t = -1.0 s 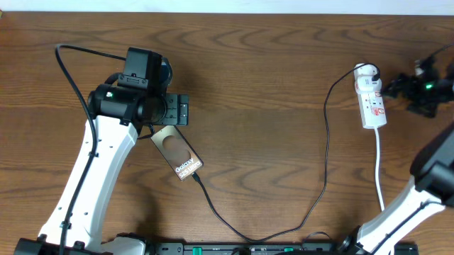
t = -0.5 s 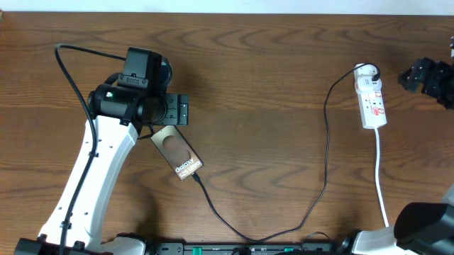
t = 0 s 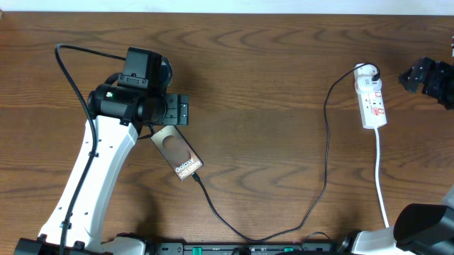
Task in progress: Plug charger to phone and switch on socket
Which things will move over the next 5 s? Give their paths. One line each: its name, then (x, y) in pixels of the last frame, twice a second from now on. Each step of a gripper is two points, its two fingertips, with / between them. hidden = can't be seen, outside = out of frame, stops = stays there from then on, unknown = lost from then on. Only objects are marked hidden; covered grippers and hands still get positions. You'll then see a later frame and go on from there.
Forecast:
robot's left gripper: (152, 110)/(186, 111) (149, 107)/(184, 108) (132, 97)/(172, 102) (113, 124)/(152, 127) (122, 139)/(157, 141) (121, 147)/(153, 144) stops
robot's right gripper: (402, 78)/(439, 93) (402, 78)/(439, 93) (402, 78)/(439, 93) (401, 78)/(438, 93) (401, 78)/(438, 93) (401, 78)/(438, 93) (401, 78)/(438, 93) (401, 78)/(438, 93) (400, 75)/(444, 87) (337, 76)/(386, 61) (311, 137)/(350, 123)

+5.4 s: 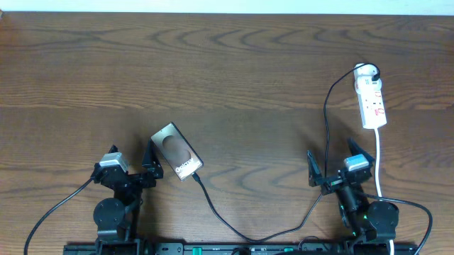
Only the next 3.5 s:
robot's right gripper: (309, 152)/(347, 140) (330, 144)/(369, 145) stops

